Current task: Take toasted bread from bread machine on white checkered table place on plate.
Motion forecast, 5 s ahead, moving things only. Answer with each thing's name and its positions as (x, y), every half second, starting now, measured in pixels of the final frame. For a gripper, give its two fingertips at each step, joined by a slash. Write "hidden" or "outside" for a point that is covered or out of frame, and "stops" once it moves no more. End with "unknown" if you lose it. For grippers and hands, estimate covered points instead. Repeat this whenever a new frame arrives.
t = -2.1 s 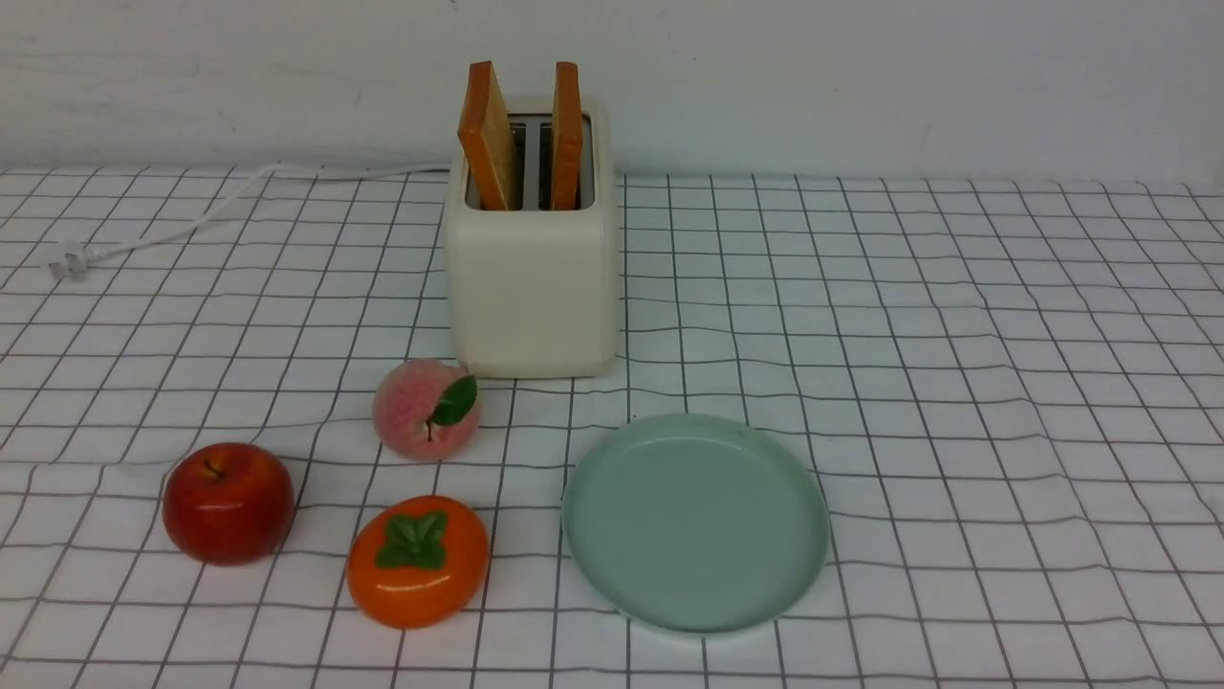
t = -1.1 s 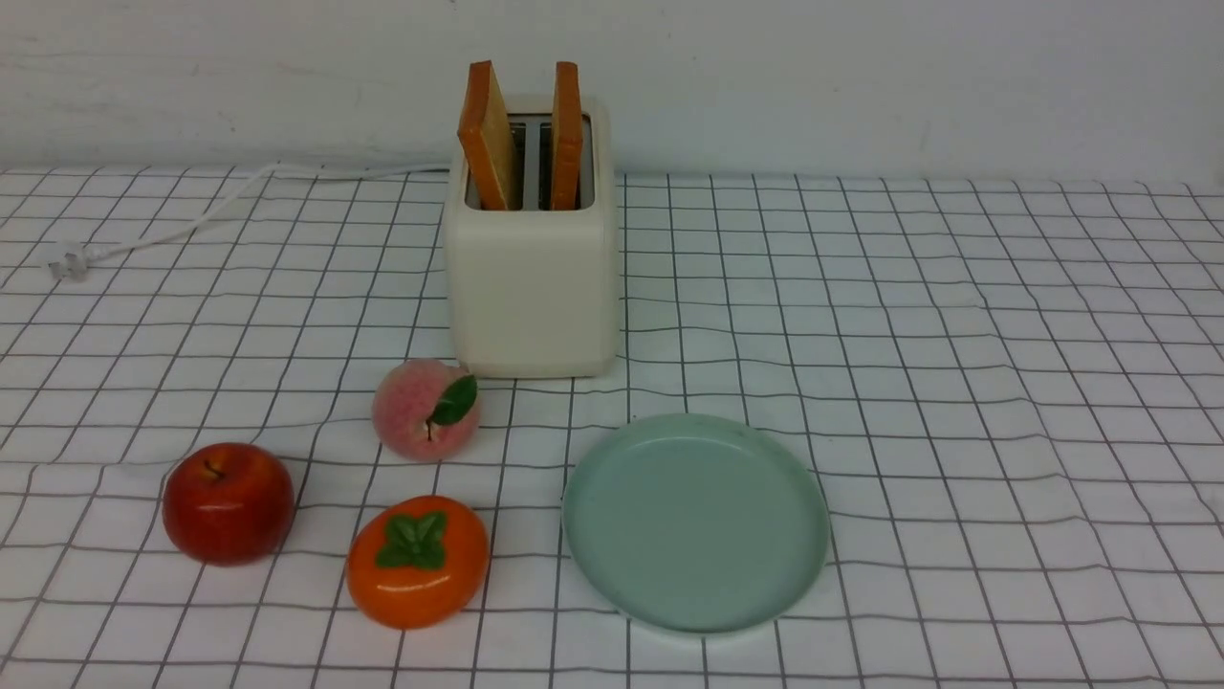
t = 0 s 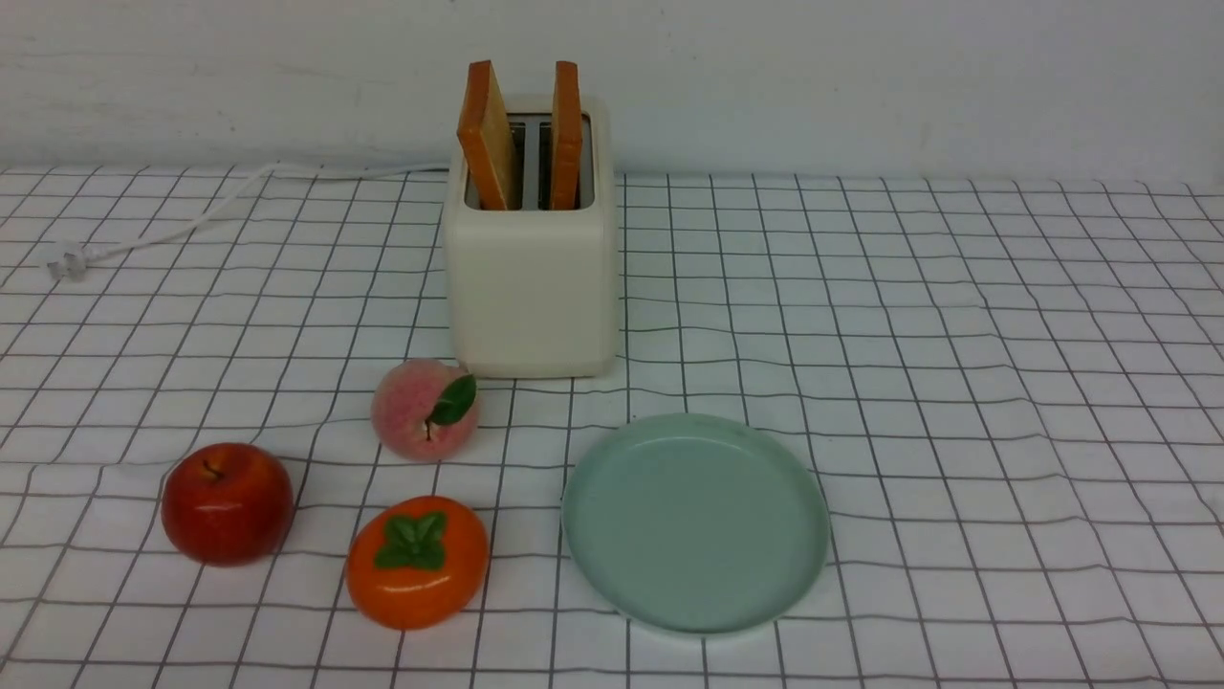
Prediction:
toasted bread slice: (490, 147) (490, 147) (490, 147) (490, 147) (490, 147) (500, 143) (510, 61) (608, 168) (740, 446) (724, 497) (688, 515)
robot's left gripper: outside outside (186, 220)/(186, 220) (391, 118)/(395, 118) (462, 107)/(527, 105) (493, 133)/(537, 131) outside (605, 82)/(622, 79) (726, 381)/(742, 381) (708, 434)/(732, 434) (644, 379)/(731, 403)

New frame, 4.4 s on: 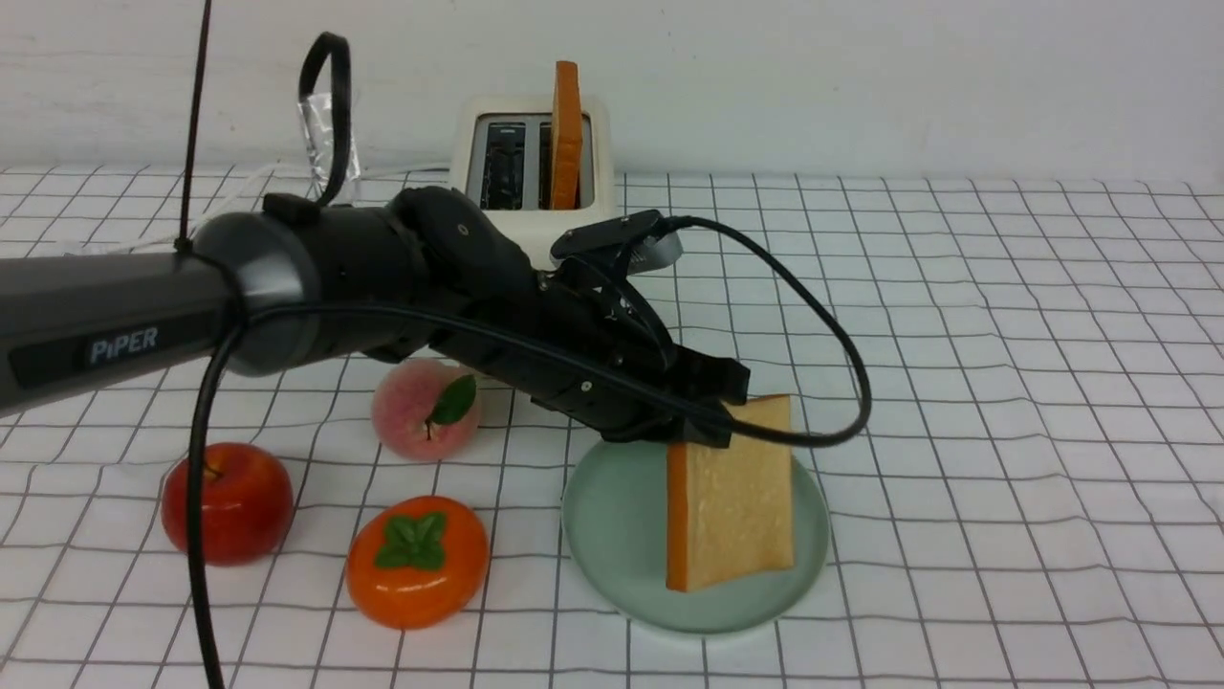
toasted bread slice: (731, 494) (696, 512) (667, 526) stops
toasted bread slice: (566, 147) (566, 147) (566, 147) (566, 147) (566, 147) (566, 147) (568, 145) (562, 140) (741, 262) (843, 378) (670, 464)
robot's left gripper: (716, 433)/(732, 433) (651, 417)/(736, 436) (625, 230)/(672, 247) (313, 250)/(313, 250) (36, 385)/(36, 385) (22, 382)/(22, 382) (18, 371)/(18, 371) (18, 372)/(18, 372) (35, 430)/(35, 430) (45, 513)/(45, 513) (48, 556)/(48, 556)
robot's right gripper: outside outside outside (1028, 469)/(1031, 468) (639, 238)/(651, 236) (504, 141)/(585, 132) (545, 131)/(599, 132) (566, 113)/(578, 113) outside (858, 329)/(873, 325) (695, 369)/(703, 372)

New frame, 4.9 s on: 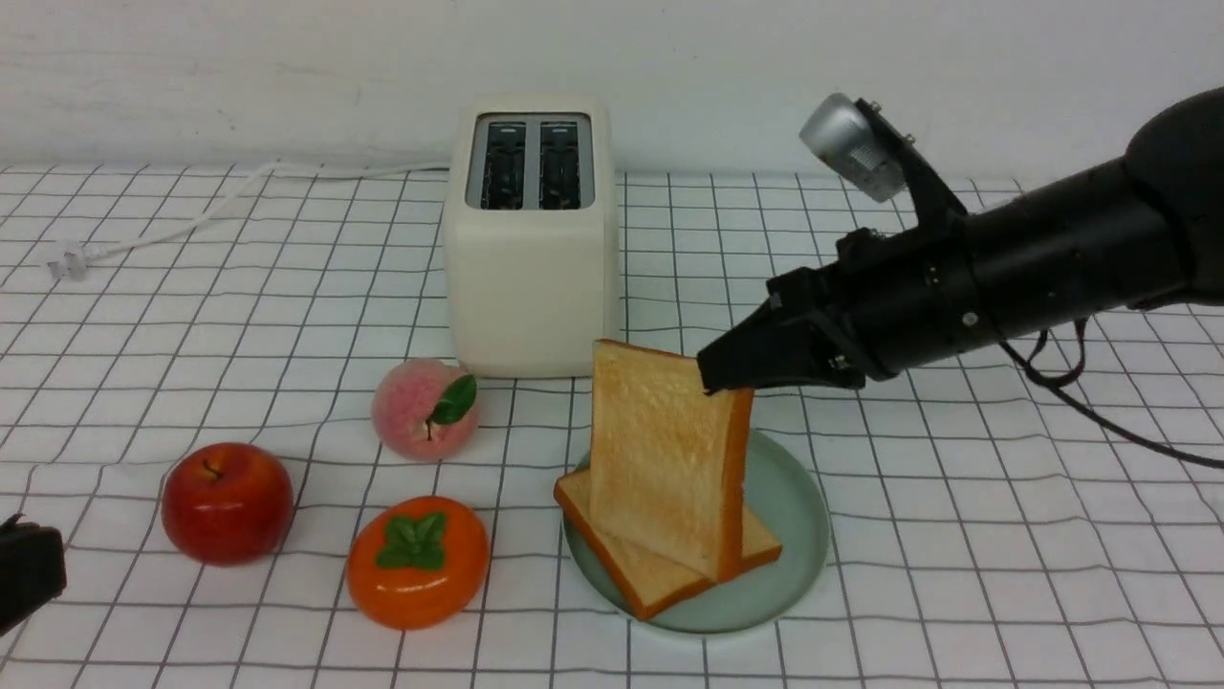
toasted bread slice: (669, 459) (673, 491) (677, 521) stops
robot's left gripper: (48, 550)/(48, 550) (48, 562)/(48, 562) (48, 559)/(48, 559) (51, 537)/(51, 537) (66, 615)/(66, 615) (76, 633)/(77, 634) (77, 636)/(79, 637) (76, 637)/(79, 639) (75, 637)/(80, 639) (60, 631)/(60, 631) outside
robot's right gripper: (704, 370)/(713, 372) (708, 404)/(718, 410) (809, 394)/(861, 411) (1210, 376)/(1212, 376) outside outside outside outside stops

